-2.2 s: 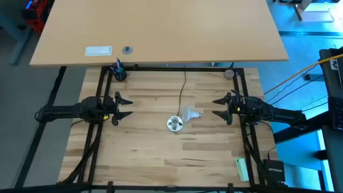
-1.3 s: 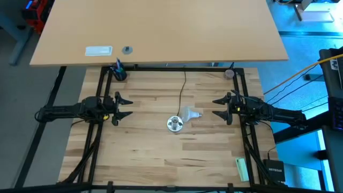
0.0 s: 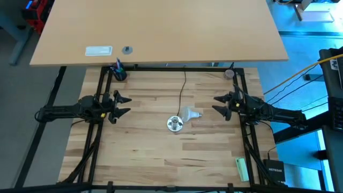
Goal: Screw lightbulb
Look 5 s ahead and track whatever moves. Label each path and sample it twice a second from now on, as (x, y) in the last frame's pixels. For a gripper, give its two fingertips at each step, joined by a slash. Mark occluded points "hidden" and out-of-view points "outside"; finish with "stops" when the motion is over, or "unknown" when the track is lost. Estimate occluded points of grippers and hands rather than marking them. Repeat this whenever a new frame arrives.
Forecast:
white light bulb: (190, 114) (190, 114) (190, 114) (190, 114) (190, 111) (189, 109) (189, 106) (184, 97) (180, 97) stops
robot's left gripper: (132, 101)/(131, 109) (132, 100)/(131, 107) (134, 93)/(134, 101) (151, 100)/(153, 108) (160, 109)/(162, 117) (161, 111)/(163, 119) (162, 110)/(164, 118) (171, 101)/(173, 109) (175, 95)/(176, 104) (185, 98)/(186, 107) (185, 98)/(186, 104)
robot's right gripper: (212, 105)/(214, 98) (213, 106)/(213, 101) (206, 108)/(206, 98) (206, 112)/(207, 102) (200, 119)/(200, 109) (195, 119)/(196, 113) (194, 113)/(194, 108) (184, 102)/(184, 97) (177, 104)/(177, 100) (177, 104)/(177, 100) (177, 107)/(177, 101)

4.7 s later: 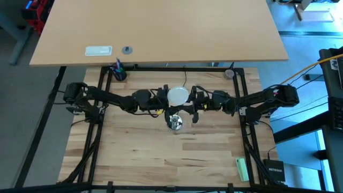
white light bulb: (178, 97) (179, 98) (172, 109) (167, 112) (165, 111) (166, 109) (172, 105) (177, 105) (178, 107) (179, 108) (181, 110)
robot's left gripper: (185, 97)/(186, 107) (185, 99)/(186, 104) (175, 109)/(178, 114) (169, 111)/(172, 115) (167, 109)/(171, 114) (168, 108)/(171, 112) (180, 103)/(182, 108) (182, 105)/(185, 109) (182, 108)/(184, 112) (182, 112)/(184, 116) (180, 113)/(182, 117)
robot's right gripper: (177, 105)/(177, 100) (179, 112)/(178, 102) (188, 123)/(188, 112) (177, 127)/(177, 116) (171, 126)/(171, 117) (171, 122)/(171, 116) (173, 117)/(173, 111) (173, 118)/(173, 113) stops

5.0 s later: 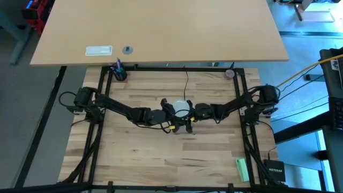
robot's right gripper: (174, 119)/(175, 114) (173, 118)/(173, 113) (172, 117)/(172, 111) (173, 117)/(173, 112) (173, 120)/(173, 115) (175, 125)/(175, 116) (187, 114)/(188, 102) (187, 114)/(186, 102) (188, 115)/(186, 103) (181, 111)/(180, 98) (187, 109)/(187, 96)

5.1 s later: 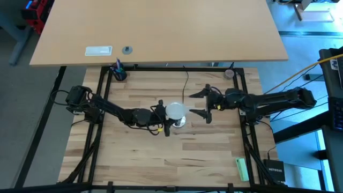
white light bulb: (175, 112) (176, 112) (176, 112) (178, 110) (180, 108) (181, 107) (181, 107) (179, 107) (178, 107) (183, 112) (181, 111)
robot's right gripper: (190, 109)/(190, 96) (185, 116)/(184, 105) (173, 120)/(171, 108) (173, 115)/(173, 109) (176, 113)/(176, 106) (176, 114)/(176, 108) (176, 114)/(176, 108) (177, 115)/(176, 108) (194, 112)/(193, 105) (184, 110)/(184, 102) (179, 112)/(179, 105)

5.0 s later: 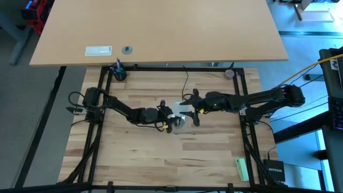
robot's right gripper: (179, 112)/(179, 105) (177, 113)/(177, 106) (176, 116)/(176, 109) (177, 118)/(177, 111) (176, 119)/(176, 112) (175, 119)/(175, 112) (176, 118)/(176, 111) (176, 117)/(176, 110) (192, 126)/(191, 119) (185, 123)/(186, 116) (175, 123)/(175, 115)

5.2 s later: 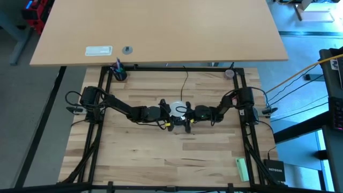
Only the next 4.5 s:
white light bulb: (178, 110) (177, 110) (178, 110) (180, 110) (180, 110) (179, 110) (180, 111) (181, 111) (180, 111) (182, 116)
round silver lamp socket with cord: (177, 120) (177, 120) (178, 121) (179, 122) (179, 122) (178, 122) (178, 123) (178, 123) (177, 123) (179, 128)
robot's left gripper: (179, 111)/(181, 115) (181, 111)/(182, 115) (185, 116)/(185, 121) (183, 116)/(184, 121) (181, 112)/(183, 117) (177, 109)/(180, 113) (177, 114)/(179, 118) (182, 112)/(184, 116) (181, 113)/(183, 117) (183, 119)/(184, 124)
robot's right gripper: (175, 122)/(175, 116) (177, 121)/(176, 116) (179, 128)/(177, 122) (178, 125)/(177, 119) (175, 123)/(175, 117) (174, 122)/(175, 117) (175, 126)/(175, 120) (173, 124)/(173, 119) (174, 124)/(173, 119) (175, 130)/(174, 124)

